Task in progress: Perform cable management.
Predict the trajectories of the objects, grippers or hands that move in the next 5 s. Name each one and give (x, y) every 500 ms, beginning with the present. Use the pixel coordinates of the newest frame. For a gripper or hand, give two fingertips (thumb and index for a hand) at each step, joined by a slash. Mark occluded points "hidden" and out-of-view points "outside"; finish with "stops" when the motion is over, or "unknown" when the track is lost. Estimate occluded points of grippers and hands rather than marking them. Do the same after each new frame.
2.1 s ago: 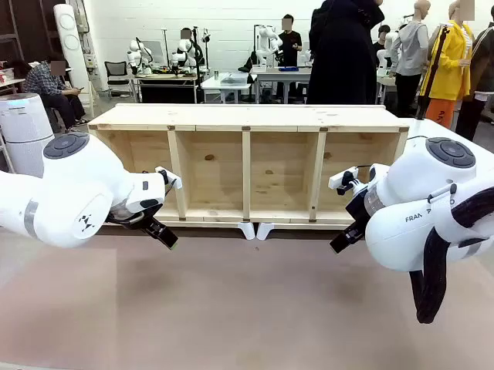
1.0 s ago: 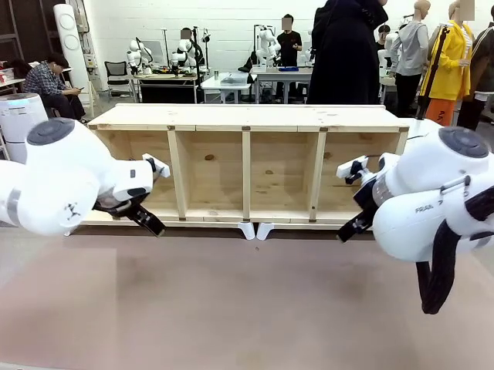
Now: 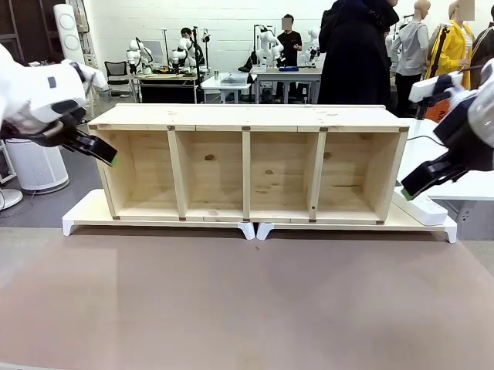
hand on the right: outside outside outside (394, 108)/(398, 112) (400, 97)/(404, 101) outside (318, 91)/(312, 99) outside outside outside outside
robot's left gripper: (112, 162)/(77, 148) (86, 161)/(46, 148) stops
robot's right gripper: (451, 177)/(408, 194) (479, 175)/(430, 193) stops

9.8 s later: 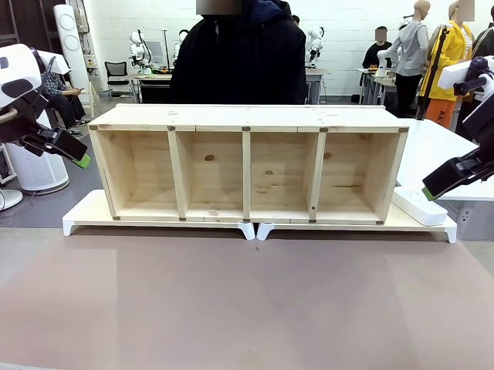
black power cable with plug: hidden hidden (193, 230) (191, 236) (181, 249) (175, 253) (174, 265) (174, 273) stops
robot's right gripper: (478, 175)/(429, 193) (478, 175)/(429, 193) (478, 175)/(429, 193) (478, 175)/(429, 193) (478, 175)/(429, 193) (478, 175)/(429, 193) (478, 175)/(429, 193) (478, 175)/(429, 193) (478, 175)/(429, 193) (478, 175)/(429, 193) (440, 169)/(397, 190)

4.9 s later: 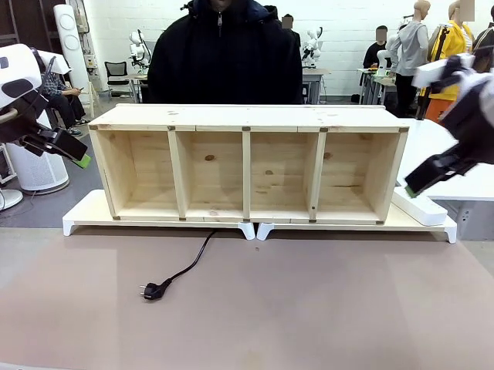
robot's right gripper: (460, 172)/(414, 191) (356, 158)/(321, 180) (287, 194)/(250, 208) (268, 210)/(228, 216) (248, 228)/(210, 232) (201, 232)/(163, 230) (197, 253)/(161, 246) (186, 276)/(151, 267) (190, 279)/(156, 270) (194, 286)/(161, 278) (193, 283)/(159, 276)

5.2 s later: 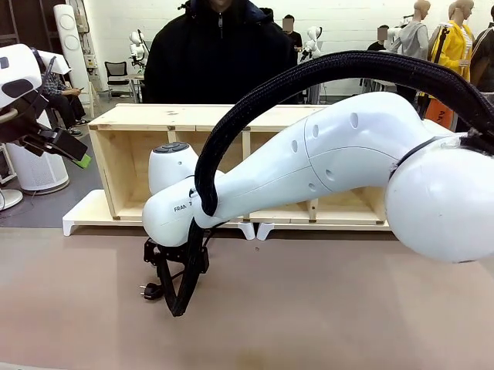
robot's right gripper: (193, 283)/(160, 276) (194, 283)/(161, 276) (194, 283)/(168, 278) (196, 283)/(172, 277) (190, 281)/(167, 275) (187, 282)/(164, 276) (182, 282)/(160, 275) (177, 284)/(167, 281) (174, 283)/(173, 282) stops

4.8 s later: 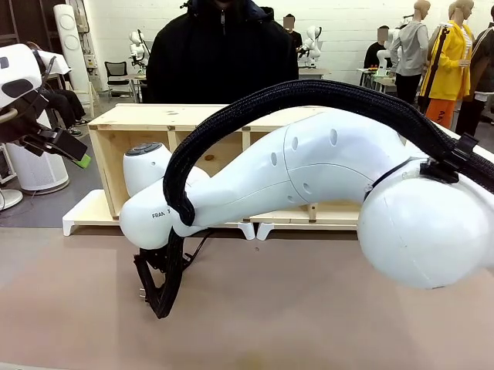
black power cable with plug: (175, 274) (175, 274) (175, 274) (176, 274) (185, 275) (202, 278) (228, 284) (254, 286) (264, 282) (282, 277) (306, 267)
robot's right gripper: (172, 283)/(170, 283) (172, 284)/(170, 283) (172, 284)/(170, 283) (172, 284)/(170, 283) (182, 281)/(179, 280) (203, 289)/(200, 288) (237, 301)/(234, 300) (281, 313)/(278, 312) (307, 306)/(304, 305) (306, 309)/(303, 308) (347, 306)/(343, 305)

